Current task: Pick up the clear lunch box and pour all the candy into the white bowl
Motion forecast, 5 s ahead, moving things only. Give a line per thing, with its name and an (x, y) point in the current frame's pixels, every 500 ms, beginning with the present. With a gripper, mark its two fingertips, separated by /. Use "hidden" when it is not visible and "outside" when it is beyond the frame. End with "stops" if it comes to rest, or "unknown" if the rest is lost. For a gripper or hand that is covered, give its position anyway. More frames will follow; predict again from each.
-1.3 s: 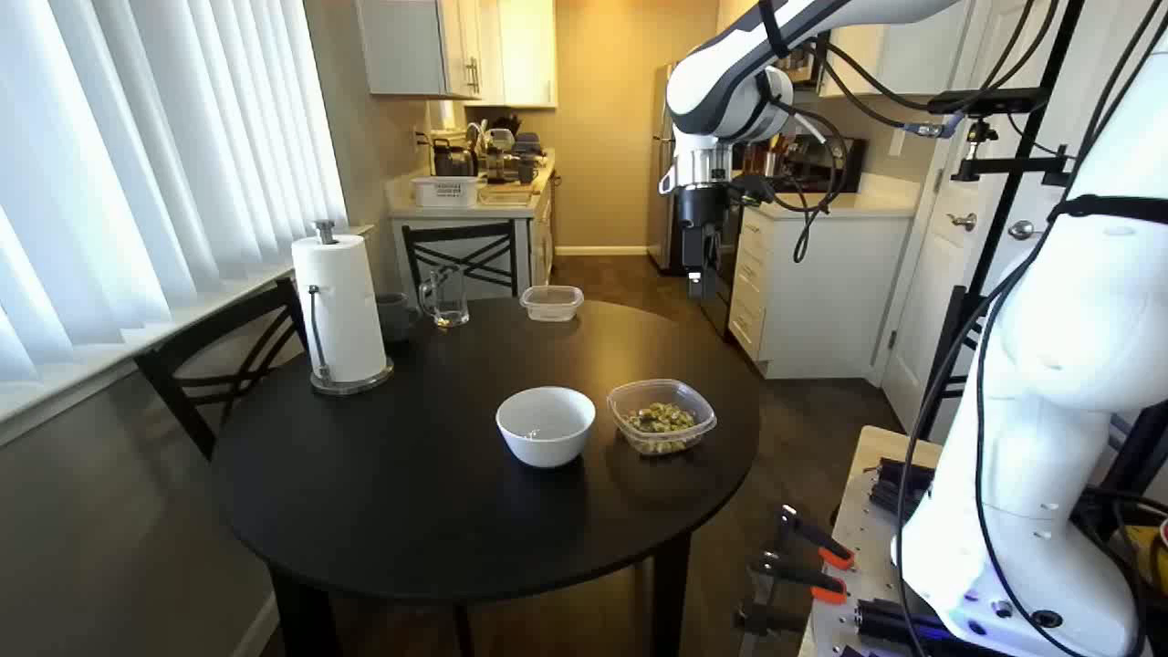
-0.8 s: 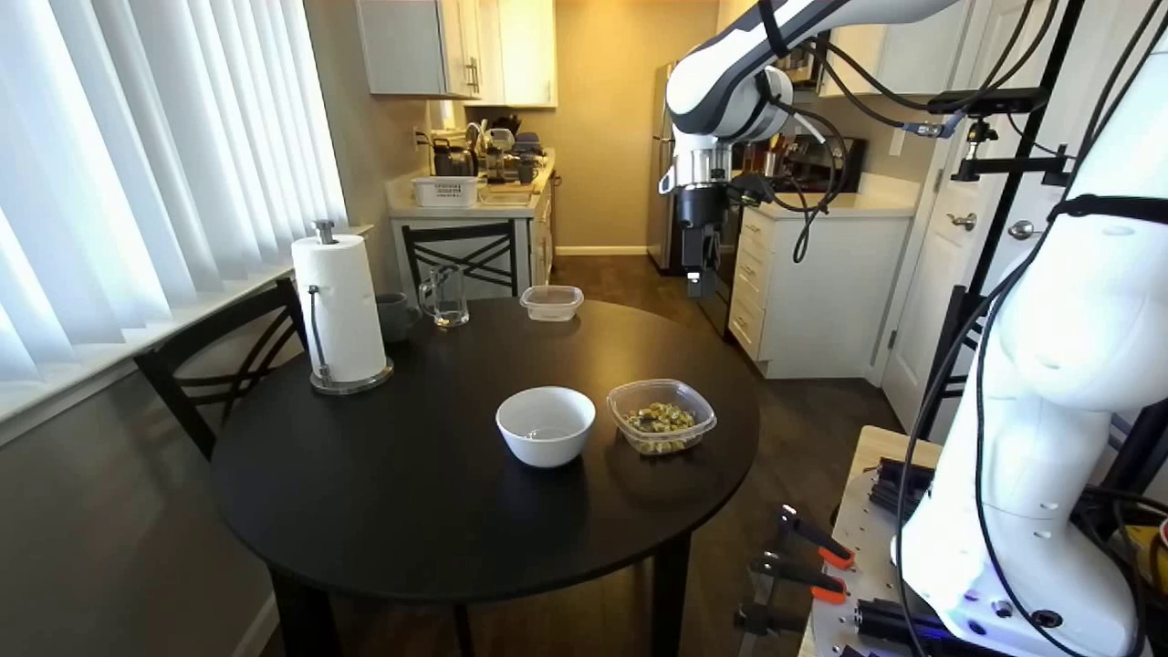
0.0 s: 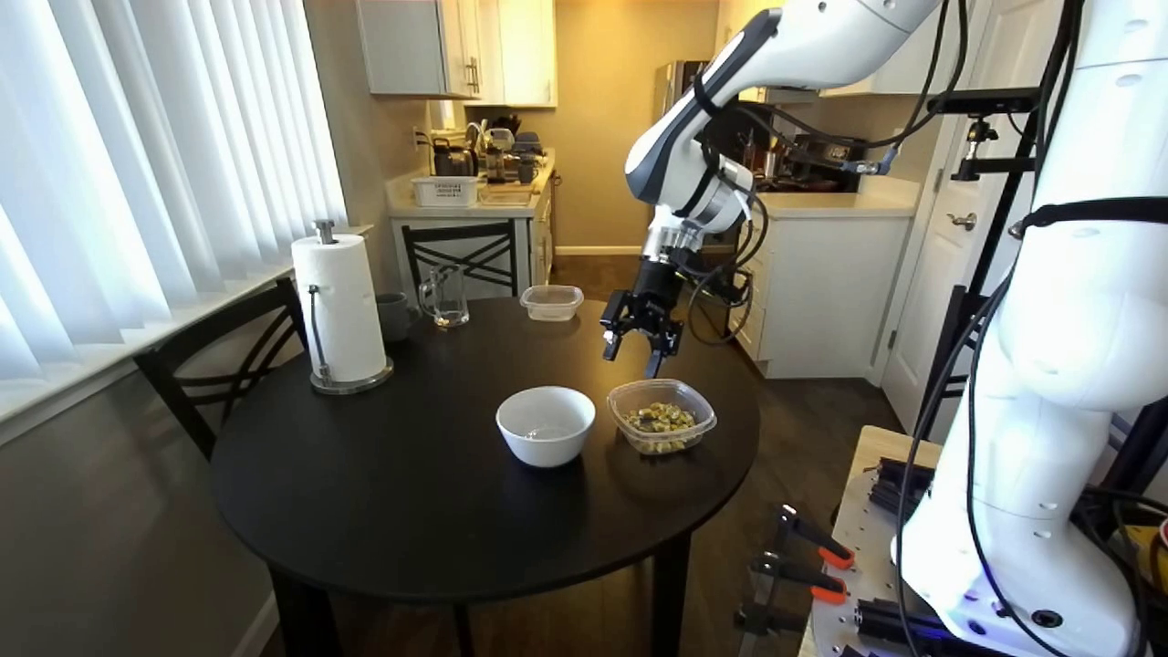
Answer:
gripper: (650, 377)/(612, 362) (635, 377)/(593, 357) (634, 372)/(592, 354) (659, 373)/(613, 365) (694, 397)/(646, 402) (690, 401)/(642, 408) (655, 396)/(604, 399) (644, 398)/(595, 400) (648, 404)/(599, 405) (656, 421)/(608, 423) (640, 427)/(607, 428)

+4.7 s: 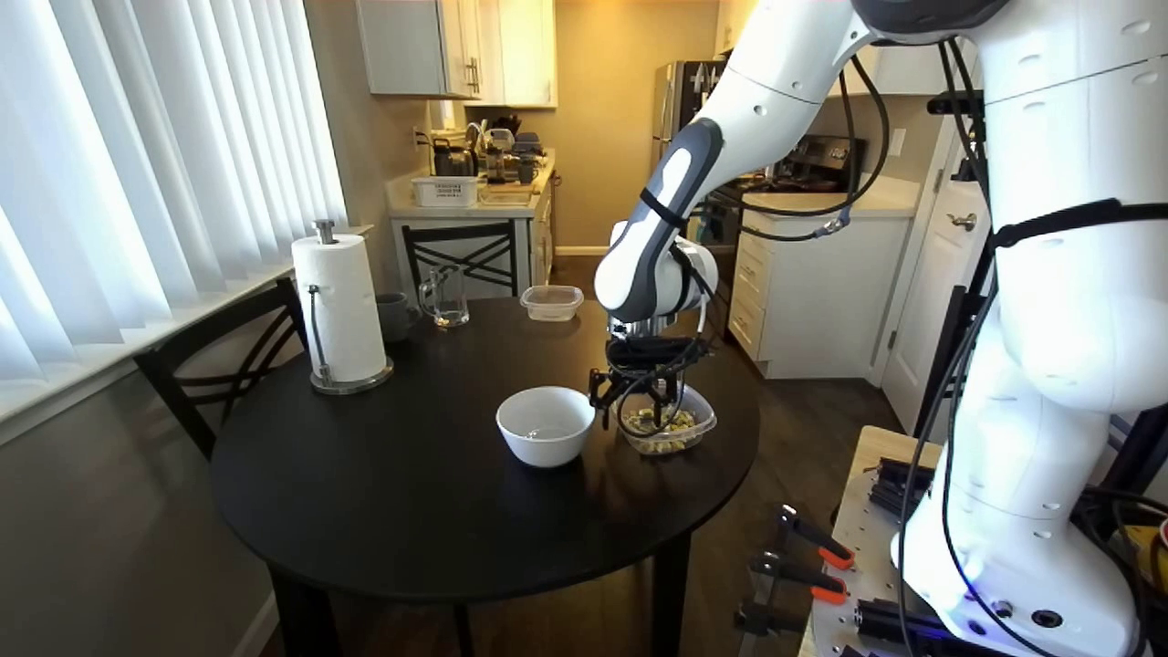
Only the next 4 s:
clear lunch box with candy: (666, 418) (669, 420) (672, 422) (672, 413) (662, 400) (625, 375) (584, 348) (551, 333) (526, 330)
gripper: (655, 425)/(607, 427) (633, 427)/(608, 427) (625, 426)/(617, 426) (628, 406)/(622, 405) (629, 378)/(626, 377) (604, 353)/(601, 352) (564, 329)/(562, 328) (529, 296)/(526, 295) (510, 300)/(508, 298)

